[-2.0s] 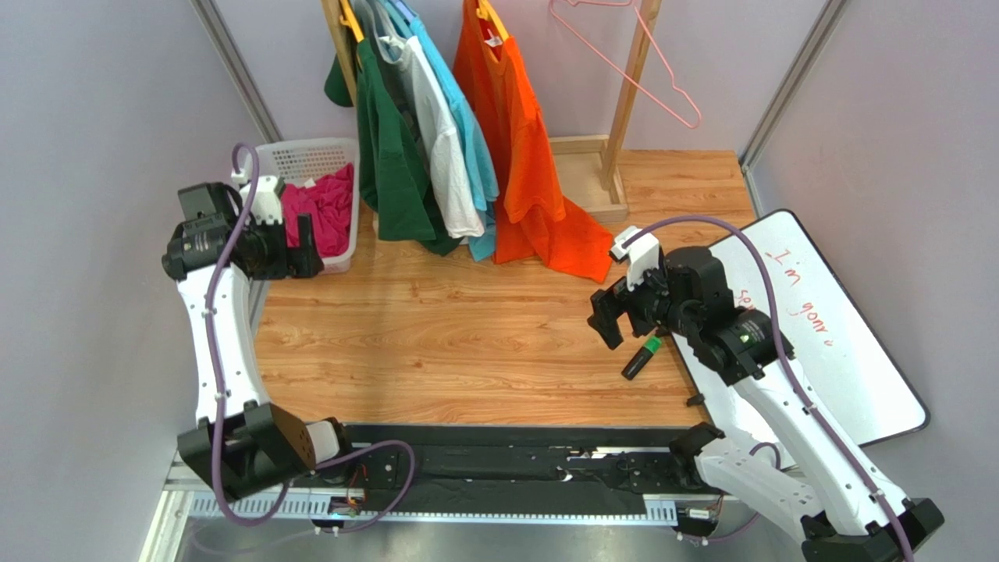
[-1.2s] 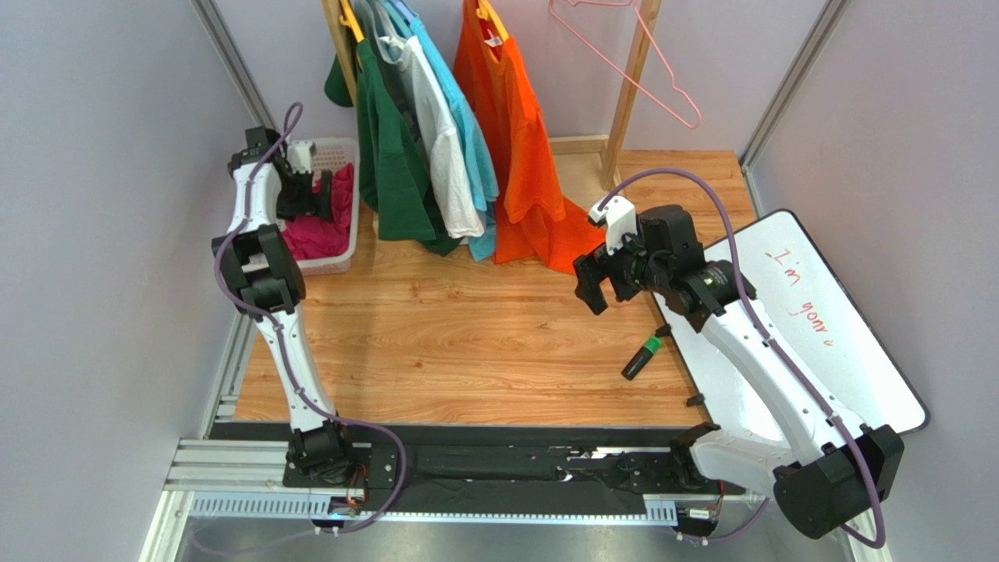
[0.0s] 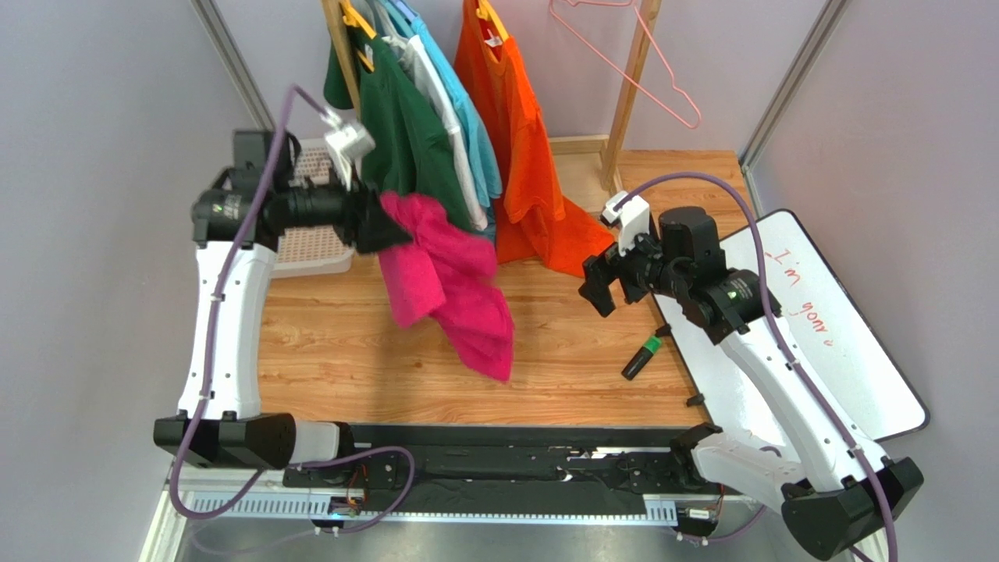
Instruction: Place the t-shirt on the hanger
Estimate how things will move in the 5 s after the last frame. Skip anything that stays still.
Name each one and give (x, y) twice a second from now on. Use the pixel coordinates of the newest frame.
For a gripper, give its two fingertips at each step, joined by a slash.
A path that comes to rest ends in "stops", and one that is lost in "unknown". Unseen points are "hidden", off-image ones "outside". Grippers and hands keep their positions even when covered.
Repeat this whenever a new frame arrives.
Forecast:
magenta t-shirt: (446, 281) (459, 352) (459, 353) (461, 353) (469, 340) (457, 290) (500, 331) (497, 326) (461, 317) stops
robot's left gripper: (395, 219)/(412, 237) (376, 303)/(393, 323) (389, 357)/(396, 388) (401, 365)/(399, 395) (381, 297)/(381, 297) (354, 245)/(354, 245) (516, 271)/(516, 271) (424, 232)/(424, 232) (385, 281)/(385, 281) stops
robot's right gripper: (582, 291)/(618, 261) (562, 331)/(583, 304) (518, 359)/(531, 335) (518, 361)/(523, 352) (544, 307)/(544, 307) (598, 246)/(598, 246) (620, 259)/(646, 245) (623, 276)/(651, 263) (545, 360)/(560, 336) (465, 404)/(486, 382) (491, 357)/(491, 357)

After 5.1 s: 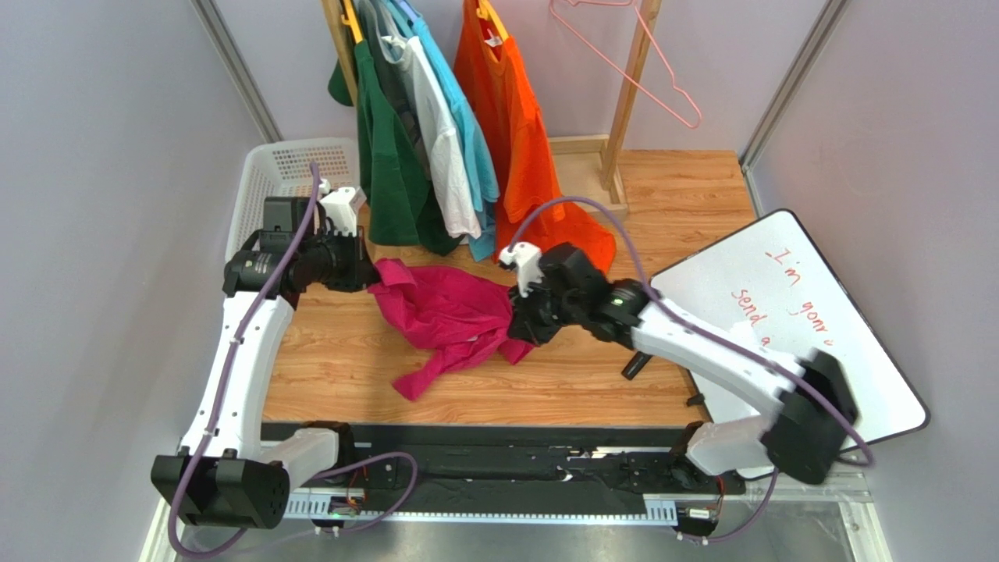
magenta t-shirt: (453, 315) (508, 340) (500, 353) (503, 350) (503, 349) (503, 348) (498, 335) (508, 285) (459, 345) (453, 357) (456, 356)
robot's left gripper: (379, 276)/(379, 276) (367, 304)/(367, 304) (361, 307)/(376, 317) (423, 337)/(422, 376) (448, 344)/(442, 369) (437, 330)/(437, 330) (416, 281)/(416, 281) (391, 257)/(391, 257) (404, 344)/(404, 344) (389, 358)/(389, 358) (385, 362)/(385, 362)
robot's right gripper: (511, 335)/(511, 335) (591, 324)/(591, 324) (542, 316)/(542, 316) (535, 296)/(535, 296) (536, 297)/(536, 297) (541, 297)/(541, 297) (552, 281)/(552, 281) (606, 235)/(606, 235) (575, 335)/(580, 309) (491, 321)/(490, 290) (465, 352)/(463, 328)

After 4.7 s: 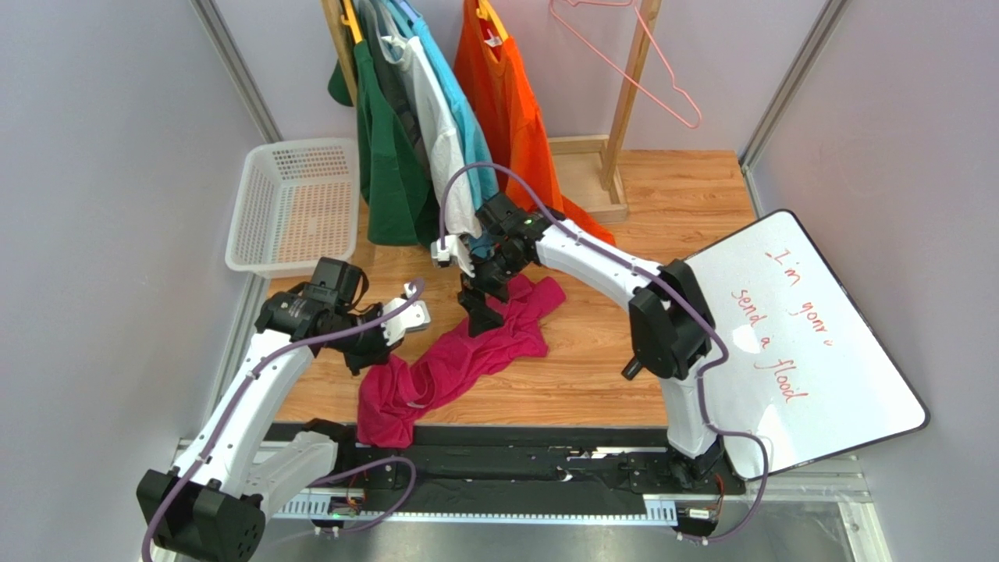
magenta t-shirt: (456, 356) (456, 356) (458, 339) (507, 343) stops
pink wire hanger: (627, 47) (627, 47) (627, 47) (627, 47) (627, 47) (627, 47) (627, 47) (615, 47) (624, 29) (632, 94) (642, 231)
robot's left gripper: (387, 361)/(387, 361) (382, 362)/(382, 362) (378, 269)/(378, 269) (401, 351)/(401, 351) (428, 324)/(429, 331) (410, 274)/(421, 317) (417, 263)/(430, 306) (410, 270)/(425, 313) (411, 269)/(426, 311) (412, 269)/(427, 312) (428, 279)/(442, 323)
robot's right gripper: (472, 335)/(468, 302) (468, 341)/(468, 341) (551, 265)/(551, 265) (589, 346)/(589, 346) (589, 332)/(598, 324) (601, 264)/(632, 225) (646, 85)/(697, 66) (643, 91)/(647, 90) (639, 77)/(639, 77) (655, 122)/(655, 122) (687, 297)/(687, 297)

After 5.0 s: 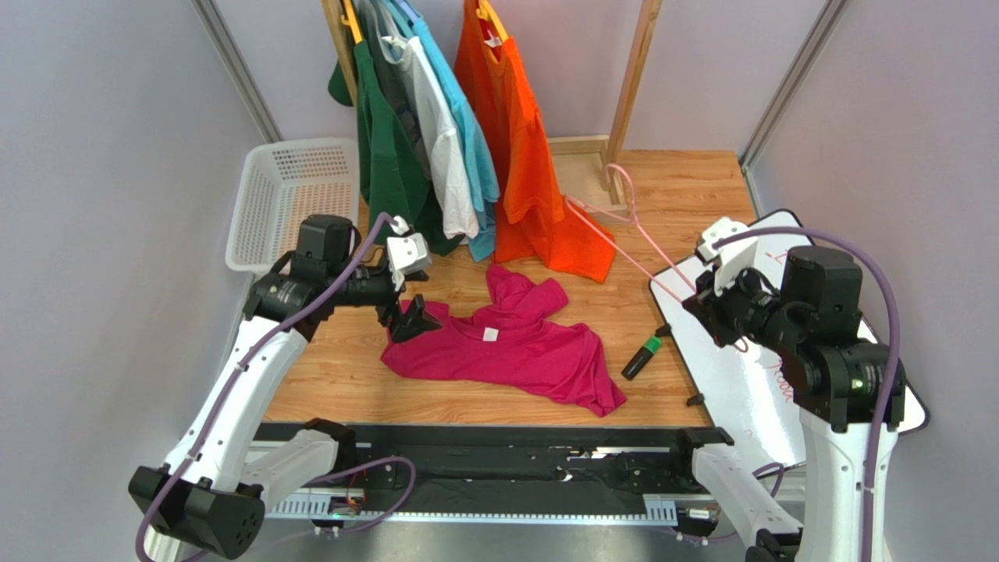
pink wire hanger: (643, 245) (538, 305) (510, 335) (501, 334) (501, 324) (513, 319) (550, 306) (574, 301) (570, 301) (565, 301) (555, 298)
robot's left gripper: (429, 280)/(443, 323) (440, 277)/(449, 327) (455, 305)/(456, 354) (461, 325)/(461, 363) (462, 337)/(462, 337) (461, 334)/(461, 334) (443, 309)/(452, 337) (425, 306)/(430, 327) (450, 304)/(449, 327) (446, 327)/(446, 329) (447, 321)/(447, 321)
robot's right gripper: (688, 301)/(688, 301) (625, 327)/(625, 327) (592, 353)/(592, 353) (584, 345)/(584, 345) (552, 339)/(554, 295) (506, 315)/(508, 293) (518, 298)/(518, 298) (561, 287)/(561, 287) (550, 282)/(550, 282) (546, 283)/(546, 283) (538, 277)/(538, 277)

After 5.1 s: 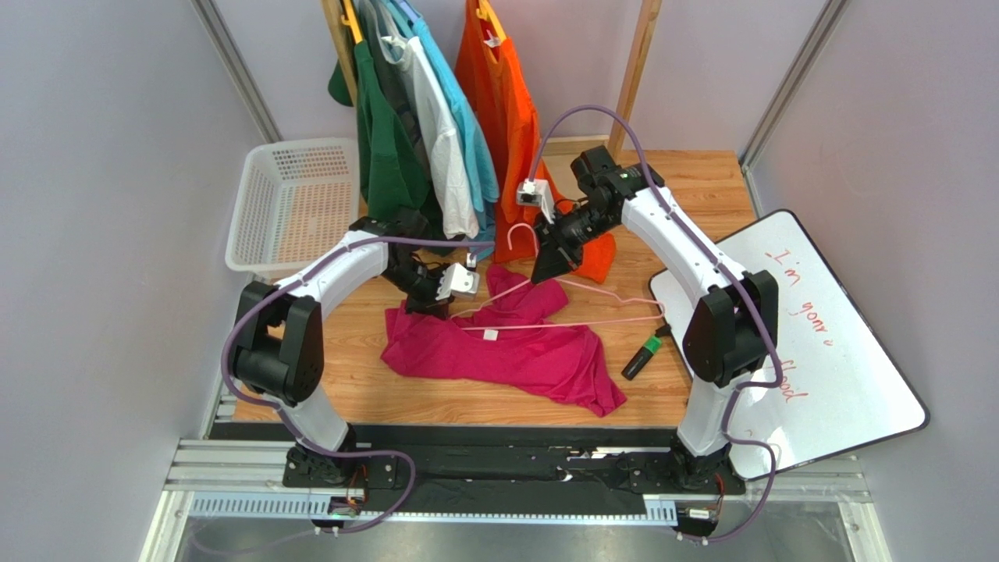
pink wire hanger: (553, 297) (542, 307) (508, 318) (487, 326) (485, 322) (485, 316) (481, 340) (482, 346) (480, 338) (480, 326) (486, 321)
robot's left gripper: (447, 319)/(447, 319) (448, 308)/(448, 308) (458, 313)/(458, 313) (418, 309)/(420, 330) (429, 340)/(429, 352) (448, 328)/(449, 334) (442, 346)/(442, 346) (445, 345)/(445, 345) (439, 339)/(439, 339) (429, 330)/(429, 330) (451, 324)/(451, 324)
robot's right gripper: (534, 280)/(534, 280) (521, 291)/(521, 291) (484, 296)/(484, 296) (464, 316)/(464, 316) (459, 311)/(459, 311) (451, 306)/(451, 306) (485, 293)/(492, 276) (519, 342)/(535, 326) (551, 338)/(551, 338) (579, 321)/(579, 321) (561, 316)/(564, 313)

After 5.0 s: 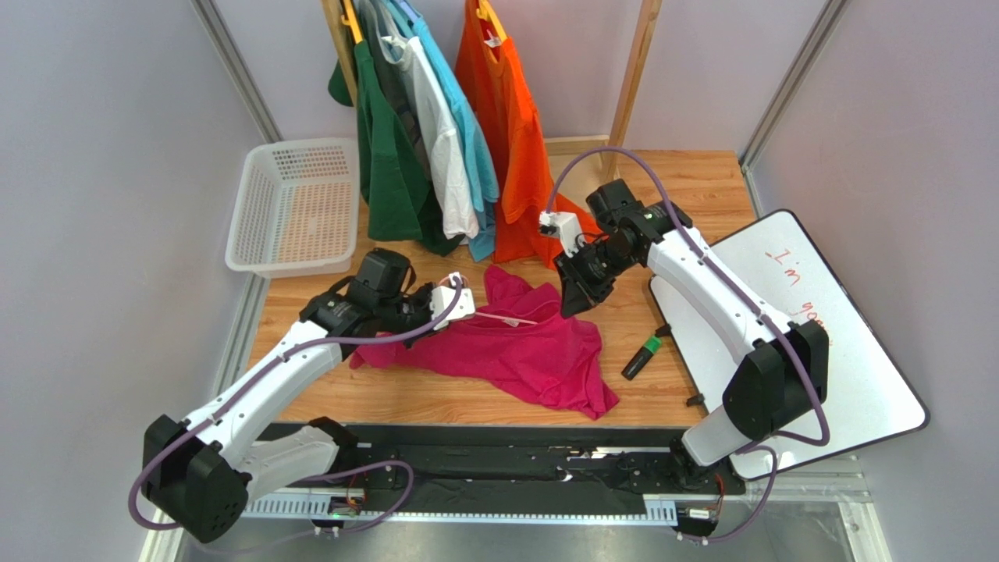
magenta t-shirt: (504, 343) (509, 339) (514, 339) (518, 337) (533, 327) (528, 332) (513, 341) (518, 350) stops
pink wire hanger: (485, 322) (493, 309) (498, 309) (503, 306) (507, 300) (504, 298) (494, 307) (502, 332) stops
robot's left gripper: (447, 327)/(447, 327) (469, 309)/(469, 309) (476, 312)/(476, 312) (472, 310)/(472, 312) (449, 315)/(451, 328) (457, 320)/(457, 320) (462, 316)/(462, 316) (464, 315)/(465, 317) (445, 320)/(446, 339) stops
robot's right gripper: (564, 315)/(565, 314) (565, 323)/(574, 296) (515, 309)/(518, 289) (507, 305)/(507, 305) (518, 288)/(518, 288) (527, 291)/(527, 291) (519, 306)/(519, 305) (486, 310)/(487, 297) (523, 331)/(527, 324) (517, 341)/(521, 337) (517, 333)/(517, 333)

